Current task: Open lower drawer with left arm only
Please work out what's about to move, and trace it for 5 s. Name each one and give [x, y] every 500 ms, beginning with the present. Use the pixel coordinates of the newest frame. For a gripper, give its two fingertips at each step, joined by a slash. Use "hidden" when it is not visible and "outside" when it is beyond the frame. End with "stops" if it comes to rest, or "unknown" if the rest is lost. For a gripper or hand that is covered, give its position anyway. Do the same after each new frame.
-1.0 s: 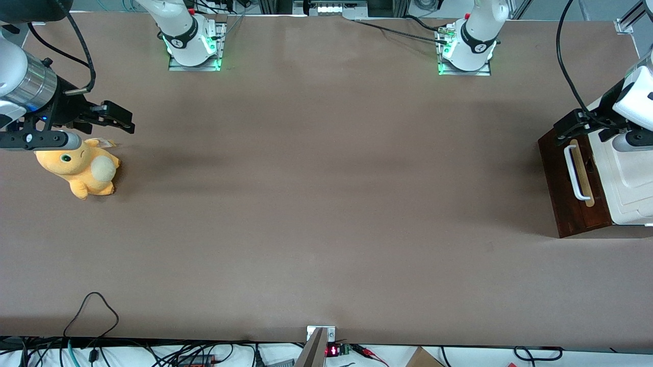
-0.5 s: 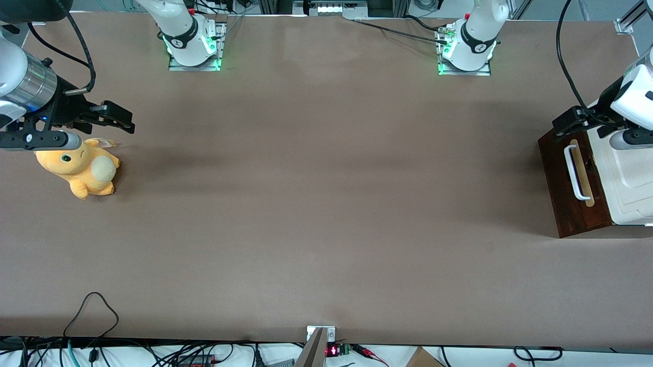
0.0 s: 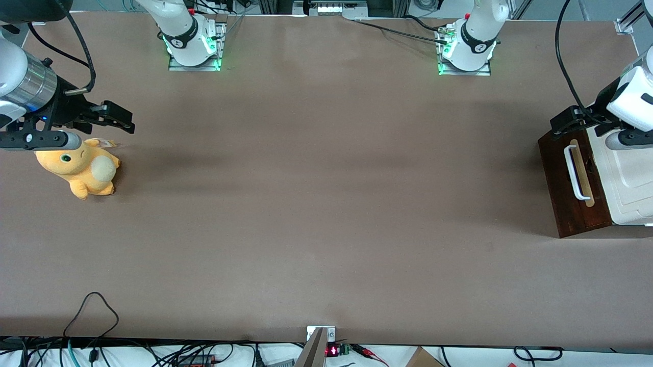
gripper: [553, 136]/[595, 133] [544, 154]/[586, 152] [537, 160]/[577, 154] [538, 162]/[573, 157] [541, 166]/[574, 163] [548, 172]/[579, 169] [552, 172]/[578, 167] [563, 168]/[584, 163] [566, 166]/[582, 161] stops

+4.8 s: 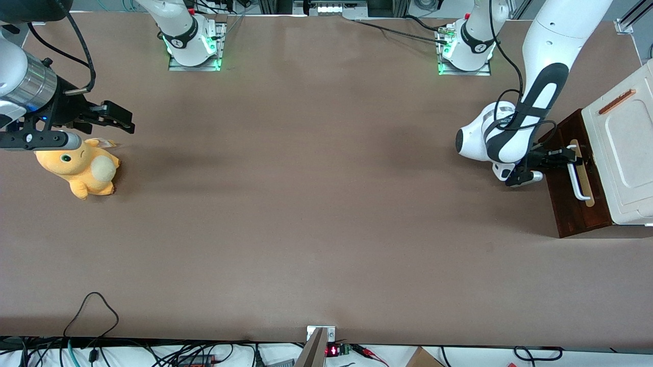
dark wooden drawer with white handle: [584, 174] [584, 174] [581, 174] [577, 174] [572, 173] stops
gripper: [571, 165]/[583, 162] [577, 164]/[581, 162] [573, 165]/[578, 163] [560, 166]/[564, 165] [551, 167]/[555, 166] [544, 168]/[548, 166] [529, 170]/[541, 167] [495, 168]/[522, 159] [496, 160]/[534, 149] [517, 145]/[557, 140] [530, 140]/[571, 138]

